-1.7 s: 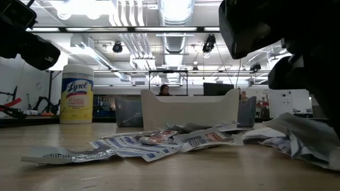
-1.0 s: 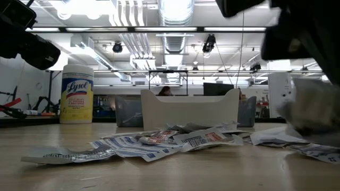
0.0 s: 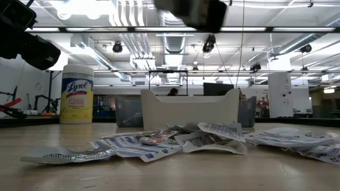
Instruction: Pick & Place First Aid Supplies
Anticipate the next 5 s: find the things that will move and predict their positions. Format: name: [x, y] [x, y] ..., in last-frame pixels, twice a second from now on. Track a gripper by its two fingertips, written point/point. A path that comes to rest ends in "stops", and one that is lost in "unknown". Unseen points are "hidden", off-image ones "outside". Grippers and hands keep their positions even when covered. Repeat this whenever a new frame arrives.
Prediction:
white packet with dark print: [182, 4] [126, 1] [125, 25] [147, 50] [160, 57] hidden hidden hidden hidden hidden hidden
robot's left gripper: [52, 59]/[34, 51] [52, 59]/[34, 51] [54, 59]/[37, 51] [55, 59]/[39, 52] [61, 61]/[47, 54] [64, 61]/[52, 55] [64, 61]/[52, 55] [64, 61]/[52, 55] [64, 61]/[52, 55] [63, 61]/[50, 54] [62, 61]/[49, 54]
robot's right gripper: outside outside [126, 29]/[126, 30] [153, 57]/[153, 57] [165, 58]/[165, 58] [166, 65]/[166, 65] [164, 100]/[164, 100] [162, 102]/[162, 102] [162, 102]/[162, 102] [155, 64]/[156, 65] [171, 47]/[171, 48]

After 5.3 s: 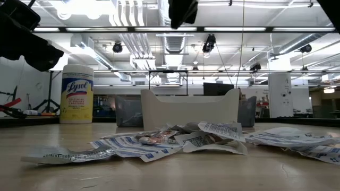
robot's left gripper: [59, 60]/[45, 53] [59, 60]/[45, 53] [59, 60]/[45, 53] [59, 60]/[45, 53] [62, 61]/[49, 54] stops
robot's right gripper: [175, 27]/[175, 28] [218, 7]/[218, 7] [251, 10]/[251, 10] [278, 35]/[278, 35] [245, 40]/[245, 40] [229, 55]/[229, 55] [244, 80]/[244, 82] [228, 91]/[230, 99] [229, 98]/[228, 103] [234, 104]/[231, 109] [226, 99]/[223, 105]

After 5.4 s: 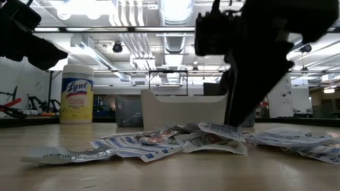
white packet with fine blue text: [222, 131] [217, 133] [218, 125] [219, 117] [219, 110] hidden hidden hidden hidden [144, 40] [151, 74]
robot's right gripper: [230, 126]/[226, 129] [225, 135]/[222, 137] [230, 135]/[229, 137] [232, 137]/[232, 137] [229, 109]/[229, 109] outside outside outside outside [149, 44]/[149, 44] [157, 78]/[157, 78]

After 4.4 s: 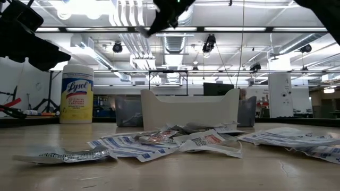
white packet with fine blue text: [142, 32] [151, 74] hidden hidden hidden hidden hidden hidden hidden hidden hidden
robot's left gripper: [66, 63]/[56, 58] [67, 63]/[56, 58] [69, 64]/[60, 59] [69, 64]/[60, 60] [70, 64]/[61, 60] [70, 64]/[61, 60] [70, 64]/[61, 60] [70, 61]/[62, 55] [71, 60]/[63, 52] stops
robot's right gripper: [148, 34]/[148, 34] [155, 75]/[155, 75] [160, 93]/[160, 93] [162, 99]/[162, 99] [162, 100]/[163, 101] [162, 77]/[163, 78] [177, 46]/[178, 49] [209, 20]/[208, 22] [244, 2]/[242, 5] [252, 8]/[250, 11] [254, 55]/[252, 58]

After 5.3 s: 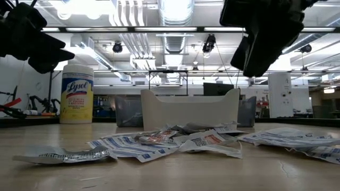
blue-striped white packet: [282, 133] [282, 133] [282, 133] [282, 133] [282, 133] [282, 133] [282, 133] [282, 133] [282, 132] [283, 131] [295, 124]
robot's right gripper: [247, 73]/[246, 75] [248, 85]/[247, 87] [249, 111]/[248, 113] [240, 118]/[237, 121] [235, 108]/[233, 112] [222, 84]/[222, 89] [289, 110]/[286, 112] [327, 126]/[323, 127] [331, 137]/[326, 137] [332, 147]/[331, 147] [337, 146]/[337, 146]

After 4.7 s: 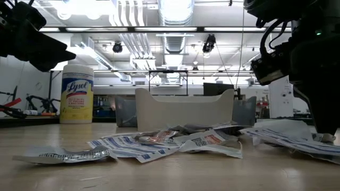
blue-striped white packet: [284, 131] [302, 120] [320, 109] [286, 29] hidden hidden hidden hidden hidden [205, 42] [217, 76]
robot's right gripper: [333, 147]/[333, 147] outside outside [307, 37]/[307, 37] outside [204, 9]/[204, 9] outside outside outside [213, 51]/[213, 51] [231, 77]/[231, 77]

